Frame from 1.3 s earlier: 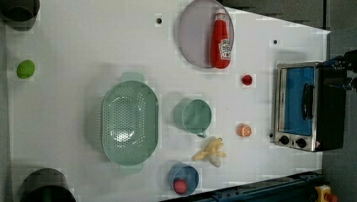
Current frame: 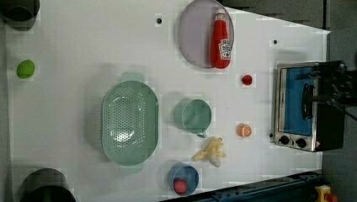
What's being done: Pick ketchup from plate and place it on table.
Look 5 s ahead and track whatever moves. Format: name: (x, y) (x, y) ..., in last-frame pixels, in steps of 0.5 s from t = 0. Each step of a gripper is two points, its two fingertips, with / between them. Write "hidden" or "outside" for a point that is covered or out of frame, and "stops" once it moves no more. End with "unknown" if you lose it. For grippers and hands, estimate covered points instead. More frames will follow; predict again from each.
red ketchup bottle: (220, 42) (220, 42) (220, 42) (220, 42) (220, 40) (220, 38) (222, 35) (239, 34) (287, 42) (303, 63) (257, 94)
black robot gripper: (296, 78)/(310, 99) (267, 73)/(285, 88) (246, 64)/(265, 74) (231, 54)/(250, 61) (218, 50)/(234, 56) (208, 47)/(222, 51) (209, 44)/(220, 47) (225, 44)/(235, 47) (270, 52)/(281, 55) (285, 71)/(296, 75) (243, 102)/(254, 103)

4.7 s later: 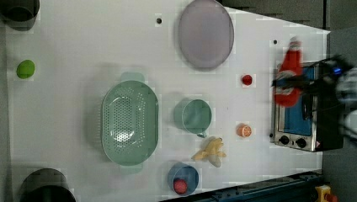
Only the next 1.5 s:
red ketchup bottle: (289, 75) (249, 98) (240, 100) (235, 99)
black robot gripper: (272, 83)/(283, 86) (235, 105)/(246, 106) (237, 98)/(250, 101) (259, 74)/(276, 83)

